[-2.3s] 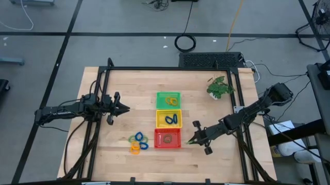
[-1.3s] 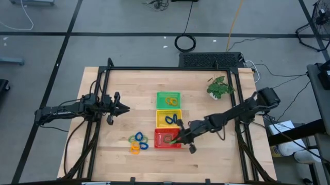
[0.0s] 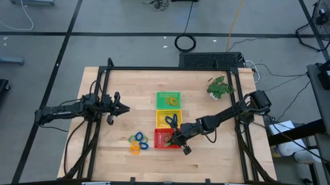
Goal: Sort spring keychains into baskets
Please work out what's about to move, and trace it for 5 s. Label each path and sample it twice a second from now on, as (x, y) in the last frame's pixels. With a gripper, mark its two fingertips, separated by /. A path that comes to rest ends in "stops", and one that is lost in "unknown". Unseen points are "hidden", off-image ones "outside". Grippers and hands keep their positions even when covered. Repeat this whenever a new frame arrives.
robot's left gripper: (130, 108)/(129, 110) (130, 108)/(129, 110) (130, 108)/(129, 110) (130, 108)/(129, 110) (130, 108)/(129, 110) (130, 108)/(129, 110) (130, 108)/(129, 110) (130, 108)/(129, 110) (129, 107)/(128, 109) (127, 103)/(127, 105) (129, 98)/(130, 100)
robot's right gripper: (167, 144)/(167, 143) (167, 144)/(167, 143) (167, 143)/(166, 141) (170, 139)/(169, 136) (191, 113)/(191, 110) (204, 101)/(204, 99) (204, 104)/(204, 102) (204, 108)/(204, 106) stops

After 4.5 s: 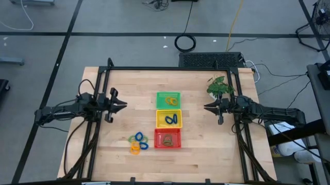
robot's left gripper: (127, 103)/(127, 105) (129, 98)/(130, 100) (136, 115)/(137, 121) (137, 130)/(138, 137) (137, 129)/(138, 136) (138, 127)/(139, 134) (138, 130)/(138, 131) (138, 130)/(138, 132) (138, 130)/(138, 132) (138, 130)/(138, 131) (143, 124)/(143, 125)

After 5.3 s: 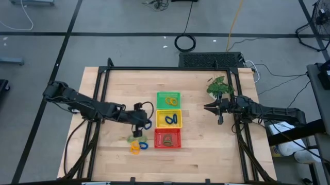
blue spring keychain: (147, 125) (156, 118) (164, 117) (167, 121) (166, 122) (166, 122) (166, 122) (166, 122) (166, 122) (167, 120) (169, 119)
robot's left gripper: (151, 121)/(151, 122) (158, 111)/(158, 113) (167, 113)/(167, 114) (169, 117)/(169, 119) (168, 118)/(168, 119) (168, 118)/(168, 119) (168, 118)/(168, 119) (168, 118)/(168, 119) (168, 118)/(168, 119) (168, 114)/(168, 117) (163, 117)/(163, 125)

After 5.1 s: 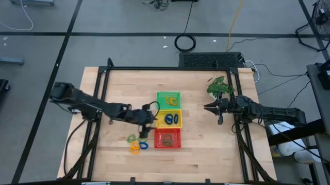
robot's left gripper: (157, 120)/(156, 129) (144, 136)/(143, 144) (145, 139)/(143, 147) (146, 138)/(144, 146) (145, 143)/(145, 143) (147, 147)/(146, 148) (148, 145)/(146, 151) (147, 145)/(146, 151) (147, 146)/(146, 147) stops

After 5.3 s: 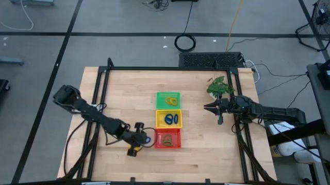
blue spring keychain: (146, 140) (143, 132) (145, 127) (147, 120) (149, 113) (157, 114) (163, 115) (166, 119) stops
robot's left gripper: (146, 143)/(146, 144) (142, 134)/(142, 135) (144, 130)/(144, 131) (146, 121)/(146, 122) (148, 114)/(148, 115) (157, 117)/(157, 118) (164, 117)/(164, 118) (168, 121)/(167, 122) stops

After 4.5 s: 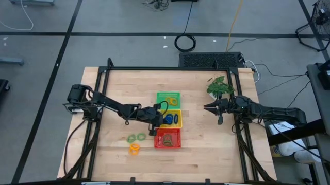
robot's left gripper: (167, 122)/(167, 123) (167, 122)/(167, 123) (167, 122)/(167, 123) (167, 122)/(167, 123) (167, 122)/(167, 123) (168, 119)/(167, 121) (165, 118)/(165, 123) (146, 121)/(145, 126) (140, 131)/(140, 136) stops

